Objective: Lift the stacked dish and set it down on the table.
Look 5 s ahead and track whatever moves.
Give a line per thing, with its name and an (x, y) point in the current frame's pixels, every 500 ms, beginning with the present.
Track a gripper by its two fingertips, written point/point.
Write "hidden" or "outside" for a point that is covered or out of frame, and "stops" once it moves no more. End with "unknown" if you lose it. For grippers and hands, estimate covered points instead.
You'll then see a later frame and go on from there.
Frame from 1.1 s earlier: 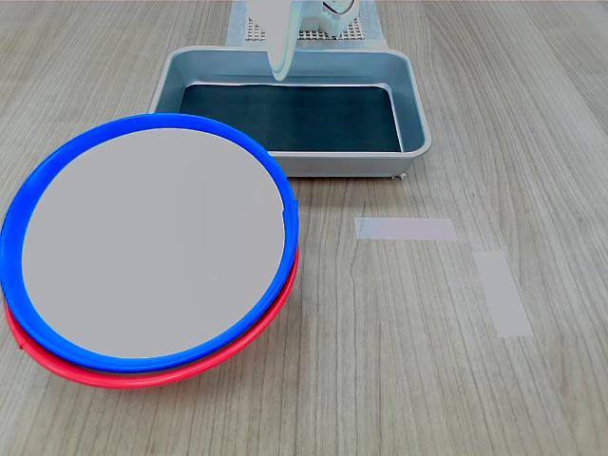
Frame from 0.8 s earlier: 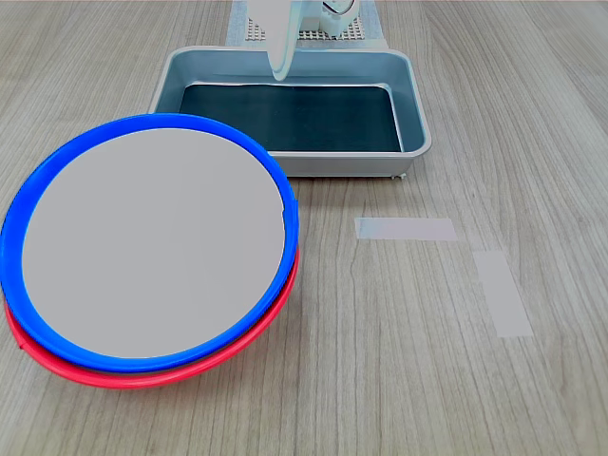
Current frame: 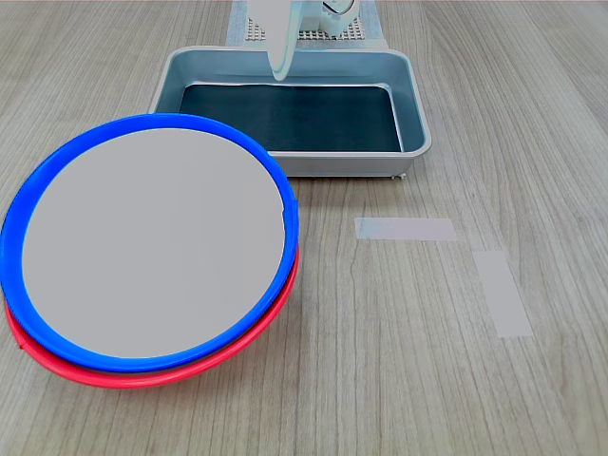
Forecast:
white dish with blue rim: (149, 242) (149, 242) (149, 242) (149, 242) (149, 242) (166, 223) (320, 195) (464, 244) (463, 270) stops
white robot gripper: (276, 73)/(280, 80) (274, 71)/(277, 78) (264, 60)/(268, 66) (211, 74)/(223, 79) (178, 149)/(191, 148) (187, 132)/(196, 135) (298, 93)/(296, 99) (399, 147)/(388, 148) (404, 182)/(392, 179) outside outside

